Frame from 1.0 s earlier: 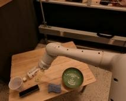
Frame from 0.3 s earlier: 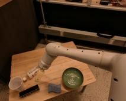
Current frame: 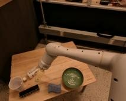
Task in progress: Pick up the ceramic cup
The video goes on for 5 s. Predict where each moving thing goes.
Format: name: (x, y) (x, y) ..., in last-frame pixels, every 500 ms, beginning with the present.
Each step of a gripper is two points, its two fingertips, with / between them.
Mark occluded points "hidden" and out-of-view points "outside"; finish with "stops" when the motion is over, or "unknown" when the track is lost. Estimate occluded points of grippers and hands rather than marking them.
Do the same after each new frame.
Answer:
robot's right gripper: (35, 80)/(36, 68) (35, 80)/(36, 68) (35, 80)/(36, 67) (34, 84)/(28, 70) (35, 84)/(22, 74) (35, 84)/(21, 74) (33, 79)/(16, 75) (34, 76)/(16, 76) (31, 77)/(14, 79) (28, 80)/(10, 84) (29, 82)/(13, 87)

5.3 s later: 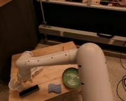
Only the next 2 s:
translucent plastic cup: (16, 84) (15, 84) (14, 85) (13, 84) (13, 77)
robot's right gripper: (30, 82)/(13, 86) (27, 84)/(15, 87) (24, 85)/(14, 88) (20, 84)/(16, 85) (22, 76)/(18, 76)

